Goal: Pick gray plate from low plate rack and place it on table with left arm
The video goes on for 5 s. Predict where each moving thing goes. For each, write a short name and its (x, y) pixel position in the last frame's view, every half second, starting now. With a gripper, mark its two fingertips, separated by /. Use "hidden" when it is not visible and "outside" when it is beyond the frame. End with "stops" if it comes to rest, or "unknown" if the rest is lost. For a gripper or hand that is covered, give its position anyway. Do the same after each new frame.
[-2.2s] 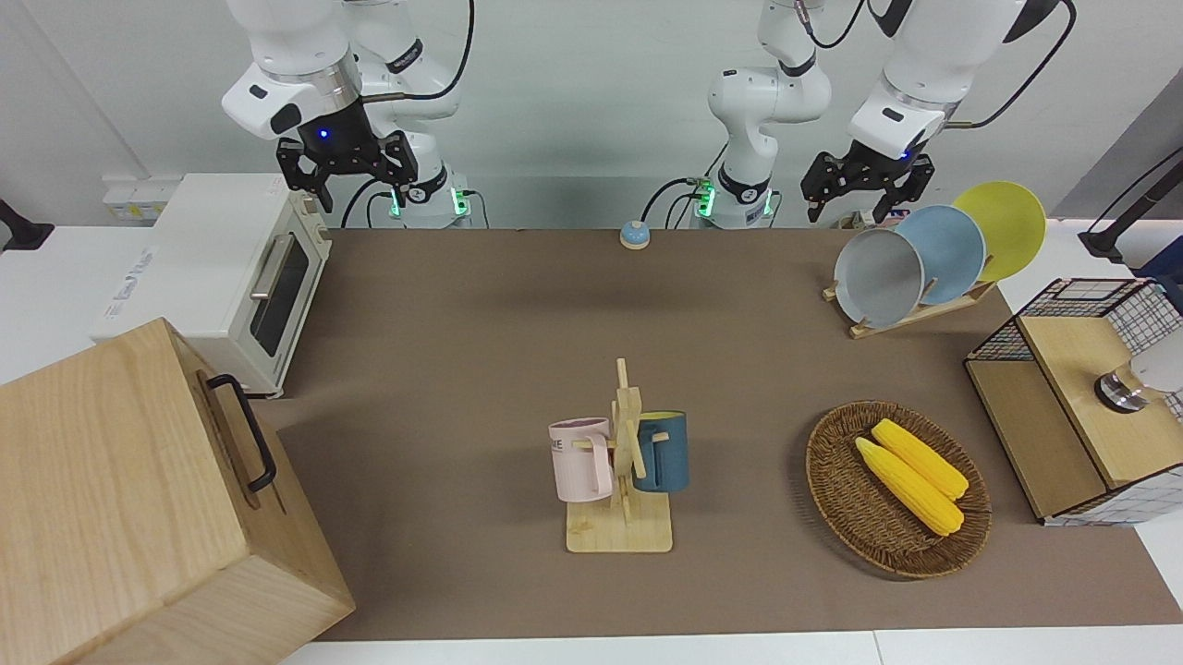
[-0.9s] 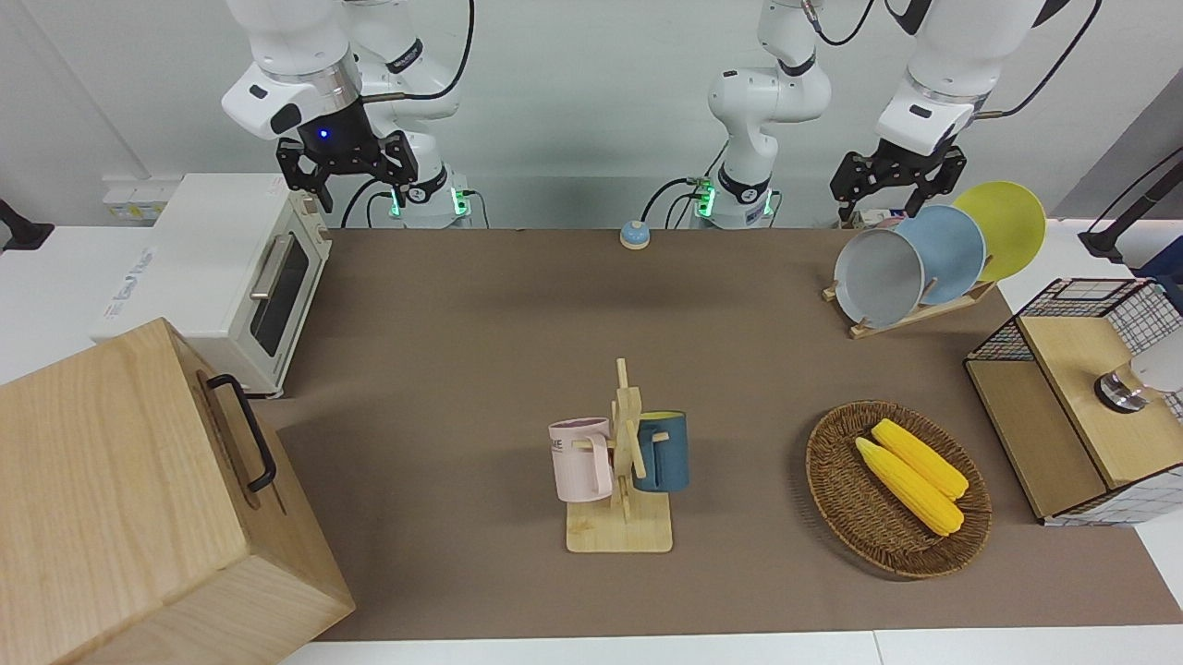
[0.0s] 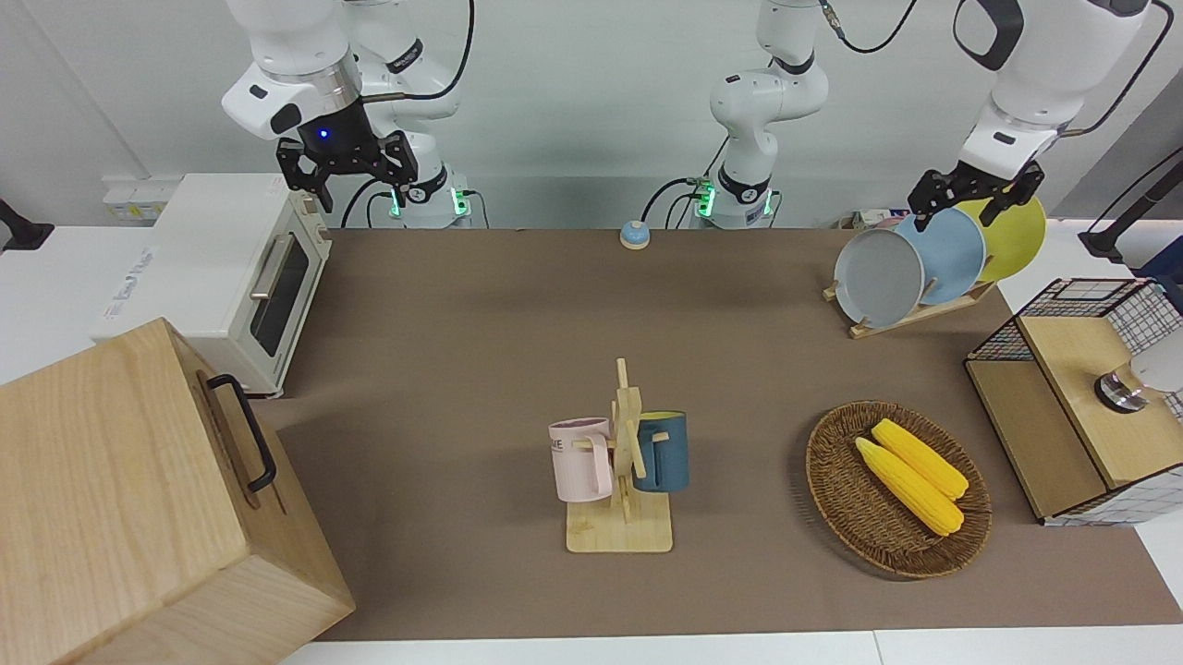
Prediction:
gray plate: (878, 277) (878, 277) (878, 277) (878, 277) (878, 277) (878, 277) (878, 277) (878, 274) (886, 262) (895, 242) (875, 233)
robot's left gripper: (921, 227)/(981, 221) (896, 237)/(952, 232) (882, 247)/(934, 242) (883, 249)/(935, 245) (884, 259)/(934, 255) (877, 263)/(925, 260) (889, 266)/(909, 265) (893, 266)/(900, 266) (901, 252)/(906, 251) (915, 228)/(921, 227) (894, 220)/(899, 219)

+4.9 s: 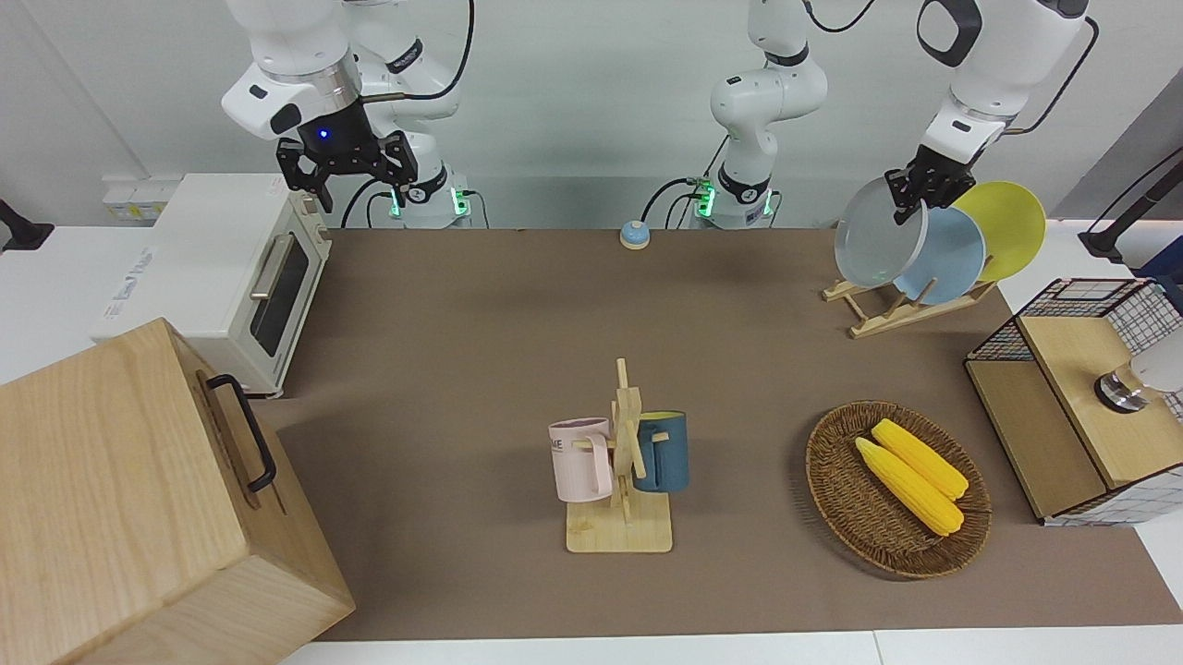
gray plate: (880, 233) (840, 237) (805, 250) (773, 265) (748, 280) (744, 289) (741, 294) (741, 296) (739, 304) stops
robot's left gripper: (898, 220)/(903, 220) (859, 224)/(864, 225) (827, 241)/(831, 242) (793, 259)/(797, 260) (768, 274)/(772, 276) (763, 287)/(767, 288) (763, 292)/(767, 294) (757, 290)/(772, 299) (759, 287)/(793, 304) (785, 287)/(825, 303) (818, 264)/(864, 276)

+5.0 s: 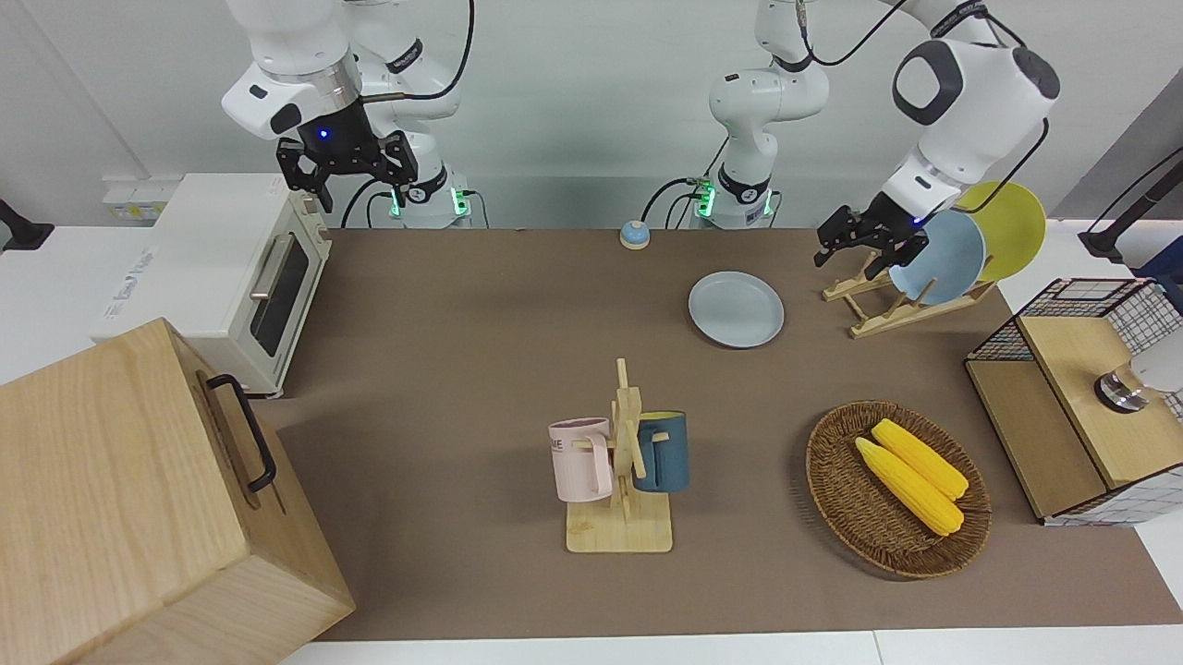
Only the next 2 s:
robot's left gripper: (818, 264)/(864, 276) (848, 234)/(902, 245) (863, 209)/(923, 215) (843, 210)/(905, 214) (847, 215)/(908, 220)

